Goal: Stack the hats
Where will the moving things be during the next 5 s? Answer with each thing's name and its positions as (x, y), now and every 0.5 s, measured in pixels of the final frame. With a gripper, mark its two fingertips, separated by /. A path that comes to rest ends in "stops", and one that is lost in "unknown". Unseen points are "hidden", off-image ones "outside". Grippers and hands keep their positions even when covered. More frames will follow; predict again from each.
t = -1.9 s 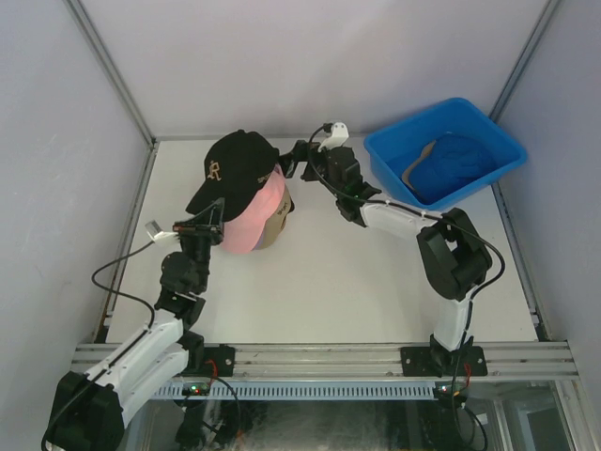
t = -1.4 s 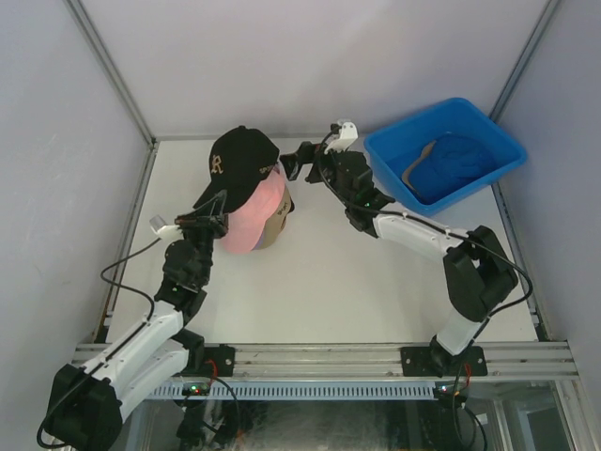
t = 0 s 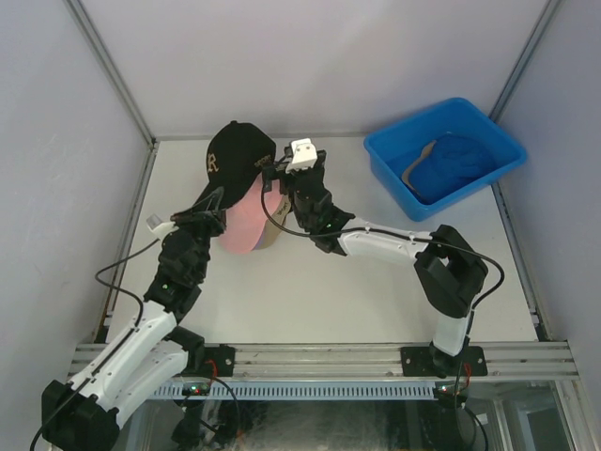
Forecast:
black cap: (236, 164) (235, 172) (233, 180) (231, 186) (230, 189) (231, 192) (233, 192) (236, 195) (242, 197) (248, 197) (250, 193)
pink cap: (250, 206) (250, 206) (249, 207) (248, 208) (248, 209) (248, 209) (248, 209) (250, 210) (256, 214) (259, 214) (260, 210)
robot's left gripper: (222, 189)/(222, 189) (217, 194)/(217, 194) (220, 207)/(220, 207) (216, 213)/(216, 213) (219, 219)/(219, 219) (221, 222)/(221, 222) (223, 222)/(223, 222) (226, 224)/(226, 224) (227, 226)/(227, 226) (230, 225)/(230, 225) (228, 217)/(228, 217)
robot's right gripper: (269, 161)/(305, 154) (280, 154)/(316, 150) (290, 164)/(325, 161) (290, 161)/(325, 159) (278, 105)/(309, 106) (255, 145)/(281, 146) (253, 155)/(278, 158) (257, 160)/(283, 162) (277, 168)/(304, 170) (289, 181)/(317, 181) (298, 201)/(327, 201)

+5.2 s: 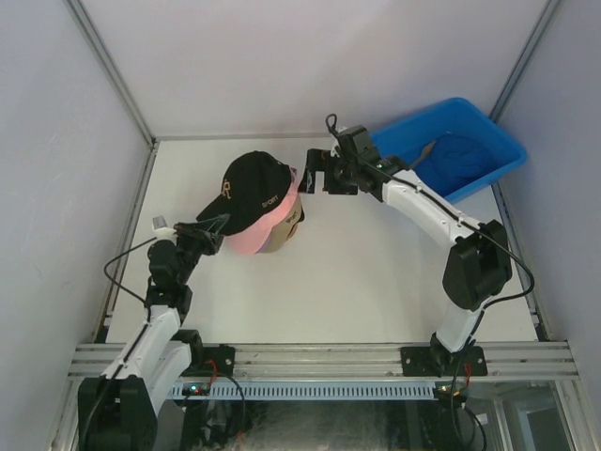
black cap: (250, 192) (252, 183) (254, 174) (257, 166) (259, 166) (260, 170) (257, 167) (256, 169) (253, 173) (252, 180) (251, 187)
robot's left gripper: (228, 216)/(228, 216) (223, 206)/(223, 206) (224, 193)/(224, 193) (225, 179)/(225, 179) (226, 183)/(226, 182) (226, 184)/(225, 184) (224, 181)/(223, 181) (224, 185)/(224, 184) (222, 190)/(222, 190) (224, 204)/(224, 204) (228, 216)/(227, 215)
robot's right gripper: (301, 190)/(331, 191) (309, 155)/(340, 156) (332, 119)/(357, 122) (310, 126)/(334, 132) (309, 152)/(331, 159) (305, 162)/(326, 169) (297, 163)/(316, 171) (291, 168)/(309, 176) (291, 167)/(310, 174) (289, 168)/(308, 173) (283, 170)/(303, 173)

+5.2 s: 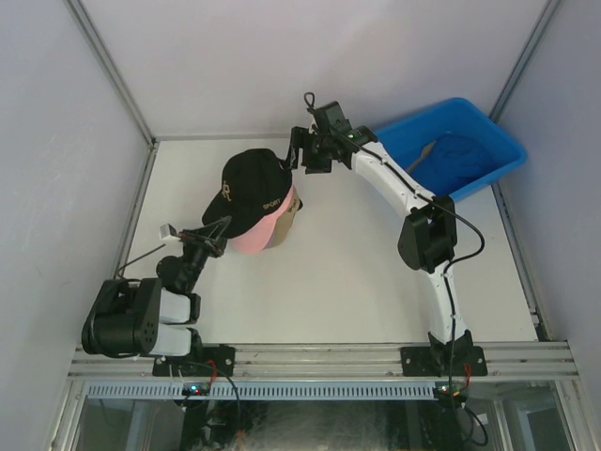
black cap: (251, 190) (256, 191) (262, 190) (267, 189) (269, 185) (271, 182) (270, 189) (271, 194) stops
pink cap: (260, 208) (265, 207) (269, 207) (272, 206) stops
tan cap with side lettering: (272, 215) (276, 215) (279, 216) (281, 216) (283, 215) (285, 213) (284, 217) stops
robot's left gripper: (231, 217)/(231, 217) (240, 218)/(240, 218) (245, 217)/(244, 216) (245, 213)/(245, 212) (248, 211)/(248, 210) (245, 197)/(245, 196) (241, 205)/(241, 204) (242, 215)/(242, 212) (244, 221)/(245, 219) (247, 225)/(248, 221) (247, 229)/(249, 222)
robot's right gripper: (285, 171)/(305, 173) (288, 171)/(309, 172) (298, 178)/(318, 179) (304, 184)/(323, 187) (309, 191)/(329, 195) (307, 195)/(326, 201) stops

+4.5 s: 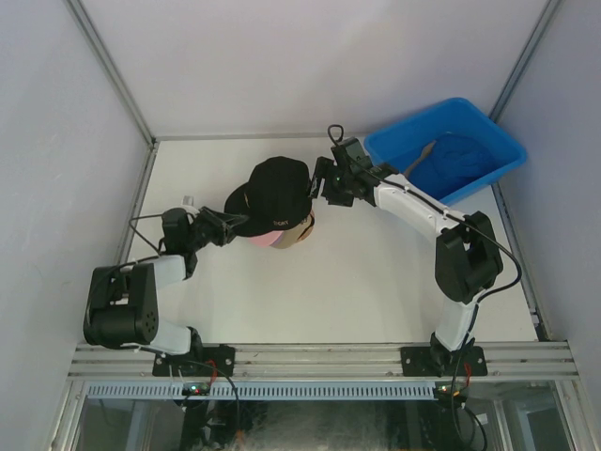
robot's left gripper: (247, 225)/(248, 221) (247, 228)/(249, 222) (242, 233)/(244, 226) (227, 262)/(232, 248) (215, 280)/(221, 266) (203, 269)/(208, 255) (200, 248)/(204, 235) (219, 221)/(224, 210) (237, 225)/(243, 215) (229, 227)/(234, 217) (215, 224)/(220, 214)
robot's right gripper: (307, 198)/(327, 203) (307, 198)/(328, 203) (307, 198)/(328, 203) (306, 201)/(327, 206) (307, 201)/(328, 206) (317, 188)/(338, 193) (316, 173)/(337, 179) (291, 155)/(312, 159) (283, 172)/(304, 174) (302, 159)/(324, 163) (437, 124)/(459, 141)

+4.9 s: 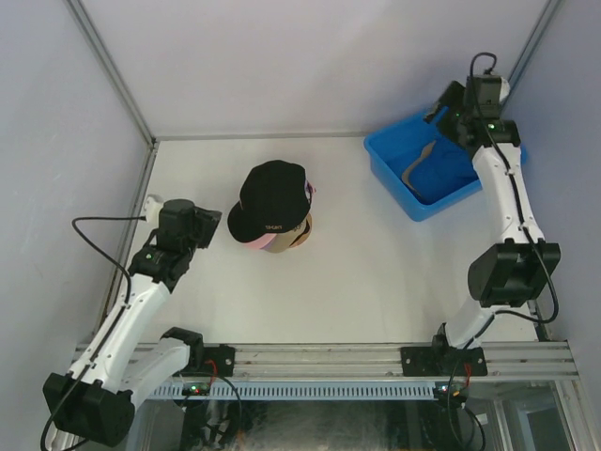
blue cap: (451, 165) (451, 165) (451, 165) (453, 161) (458, 149) (452, 158) (449, 161) (450, 159) (453, 135) (450, 155) (449, 158)
tan cap with black logo: (443, 167) (443, 167) (443, 167) (445, 163) (451, 151) (446, 160) (445, 162) (445, 161) (449, 137) (446, 158) (445, 162)
robot's left gripper: (214, 224)/(218, 213) (228, 224)/(234, 215) (227, 217)/(233, 208) (223, 215)/(229, 206) (218, 218)/(224, 209) (214, 221)/(220, 212) (214, 222)/(220, 214) (214, 224)/(220, 215) (212, 224)/(218, 216) (210, 229)/(215, 220) (212, 232)/(217, 224)
robot's right gripper: (424, 118)/(446, 134) (454, 143)/(474, 161) (461, 149)/(479, 167) (461, 164)/(462, 165) (473, 136)/(476, 139) (470, 138)/(474, 142) (460, 139)/(470, 149) (460, 149)/(461, 149) (471, 122)/(473, 123) (462, 129)/(463, 130) (449, 139)/(456, 145)

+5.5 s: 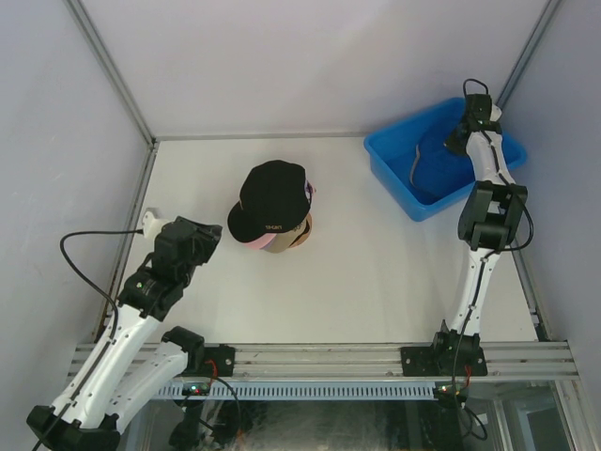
blue cap: (449, 158) (448, 133) (421, 120) (337, 134) (288, 152) (282, 154) (275, 166) (279, 175) (280, 180) (277, 170) (267, 161)
robot's left gripper: (214, 235)/(218, 227) (215, 235)/(220, 227) (219, 222)/(225, 214) (251, 207)/(256, 201) (269, 210)/(273, 206) (269, 208)/(273, 206) (245, 205)/(245, 205) (229, 199)/(229, 199) (224, 189)/(224, 189) (225, 175)/(225, 175) (225, 180)/(227, 176)
robot's right gripper: (452, 151)/(452, 151) (460, 117)/(461, 118) (433, 102)/(433, 102) (353, 115)/(354, 115) (298, 133)/(298, 133) (280, 146)/(281, 146) (293, 157)/(293, 157) (296, 159)/(297, 159) (293, 161)/(294, 161) (288, 130)/(289, 130) (276, 137)/(276, 138)

